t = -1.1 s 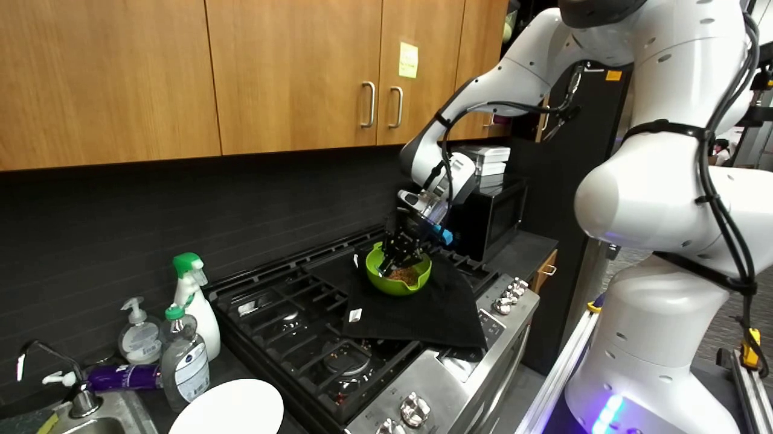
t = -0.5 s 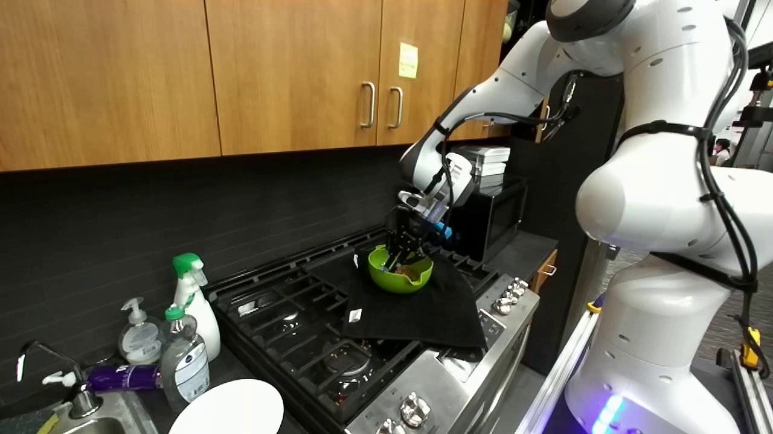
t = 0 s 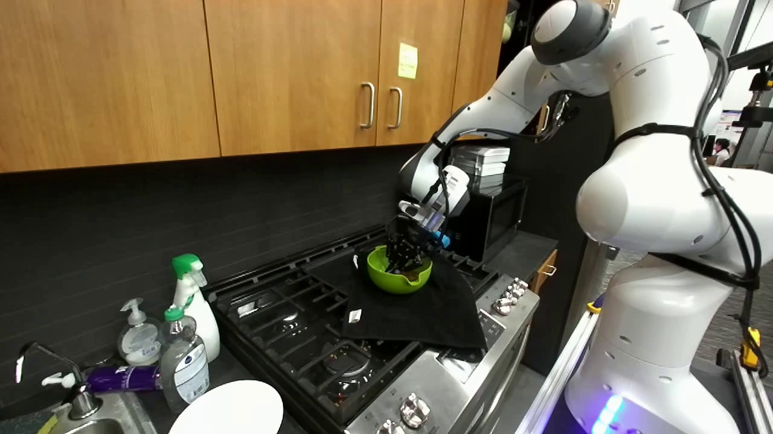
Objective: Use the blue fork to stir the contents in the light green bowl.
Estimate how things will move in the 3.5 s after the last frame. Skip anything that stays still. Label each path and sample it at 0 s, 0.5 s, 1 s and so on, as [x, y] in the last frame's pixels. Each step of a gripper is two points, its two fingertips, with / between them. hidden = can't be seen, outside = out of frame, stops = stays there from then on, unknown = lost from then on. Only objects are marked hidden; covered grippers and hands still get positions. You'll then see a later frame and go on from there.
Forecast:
gripper: [388, 273]/[392, 276] [388, 284]/[392, 287] [386, 284]/[390, 288] [386, 246]/[389, 250] [385, 227]/[391, 234] [386, 228]/[397, 241] stops

